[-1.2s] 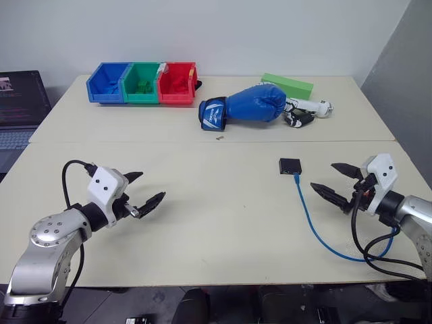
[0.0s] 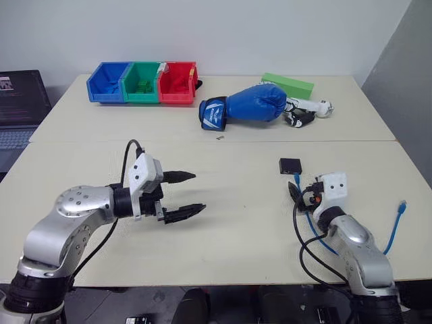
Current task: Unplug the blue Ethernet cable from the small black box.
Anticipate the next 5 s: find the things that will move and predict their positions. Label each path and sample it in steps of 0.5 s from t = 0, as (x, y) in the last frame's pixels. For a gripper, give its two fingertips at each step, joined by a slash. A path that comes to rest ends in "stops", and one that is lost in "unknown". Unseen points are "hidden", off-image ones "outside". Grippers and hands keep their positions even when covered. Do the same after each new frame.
small black box: (290, 166) (290, 166) (266, 165) (235, 182) (218, 195) (212, 198) (212, 202) stops
blue Ethernet cable: (340, 247) (340, 247) (337, 236) (328, 220) (318, 213) (313, 213) (309, 217) stops
left gripper: (196, 176)/(207, 205) (203, 175)/(212, 205) (202, 182)/(211, 206) (207, 188)/(213, 203) (211, 190)/(215, 201) (212, 194)/(215, 201) (214, 198)/(216, 204) (214, 200)/(215, 206) stops
right gripper: (288, 182)/(315, 178) (292, 180)/(304, 179) (278, 172)/(281, 169) (253, 179)/(253, 173) (237, 187)/(235, 180) (233, 193)/(231, 180) (235, 203)/(232, 177) (226, 202)/(228, 184) (221, 202)/(224, 187) (222, 200)/(225, 186) (224, 197)/(226, 189)

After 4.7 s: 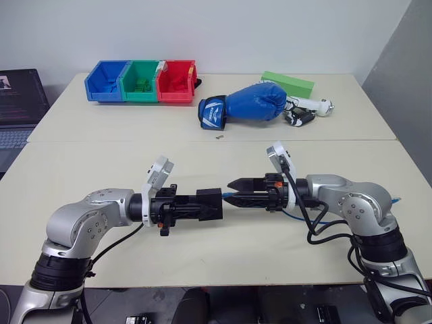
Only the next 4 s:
small black box: (209, 205) (209, 203) (205, 202) (200, 201) (194, 194) (175, 167) (156, 162) (147, 164) (142, 165)
blue Ethernet cable: (308, 217) (309, 215) (315, 212) (321, 208) (332, 207) (339, 212) stops
left gripper: (213, 201)/(213, 209) (213, 200)/(213, 208) (209, 199)/(210, 207) (205, 198)/(207, 206) (199, 191)/(202, 198) (176, 165)/(182, 170) (151, 164)/(163, 170) (136, 175)/(155, 182) (132, 185)/(153, 195)
right gripper: (223, 199)/(227, 186) (225, 196)/(225, 192) (240, 180)/(241, 175) (255, 163)/(257, 159) (277, 148)/(280, 142) (272, 157)/(285, 138) (258, 172)/(268, 146) (255, 187)/(264, 161) (264, 192)/(273, 167)

